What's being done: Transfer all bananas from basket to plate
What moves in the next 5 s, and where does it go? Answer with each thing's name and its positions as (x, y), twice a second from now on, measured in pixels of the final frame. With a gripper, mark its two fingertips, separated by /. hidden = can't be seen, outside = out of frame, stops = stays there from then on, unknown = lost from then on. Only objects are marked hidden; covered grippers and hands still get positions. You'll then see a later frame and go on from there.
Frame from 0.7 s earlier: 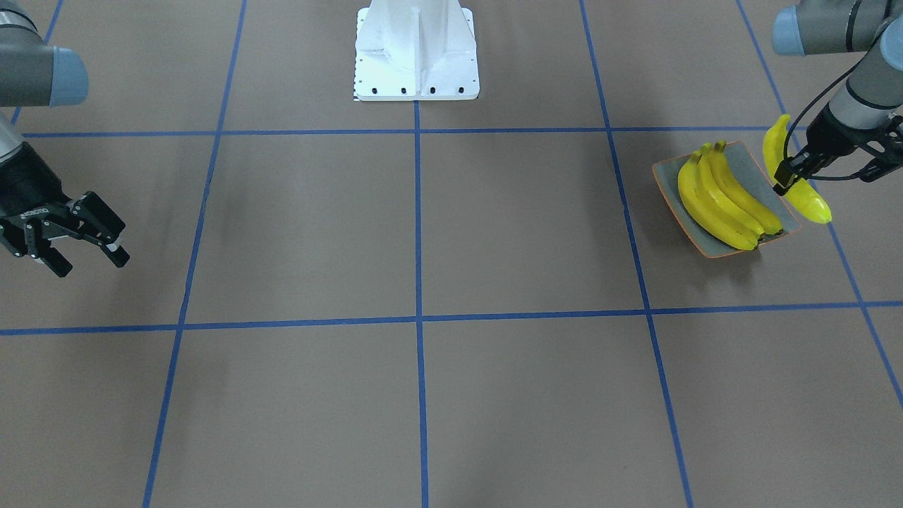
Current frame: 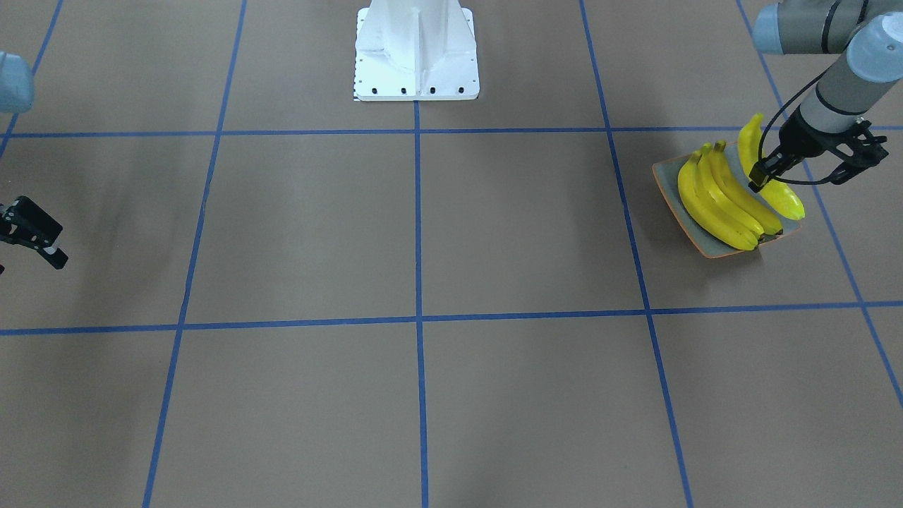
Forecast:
robot's left gripper: (769, 179)/(753, 188) (761, 179)/(745, 188) (763, 178)/(748, 187) (764, 178)/(749, 188) (772, 173)/(742, 191) (783, 169)/(745, 183) (840, 182)/(791, 181) outside/(852, 201) outside/(873, 209) outside/(888, 213) outside/(892, 202)
robot's right gripper: (62, 264)/(3, 274) (60, 265)/(1, 275) (60, 265)/(1, 275) (60, 265)/(1, 275) (58, 265)/outside (18, 263)/outside outside outside outside outside outside

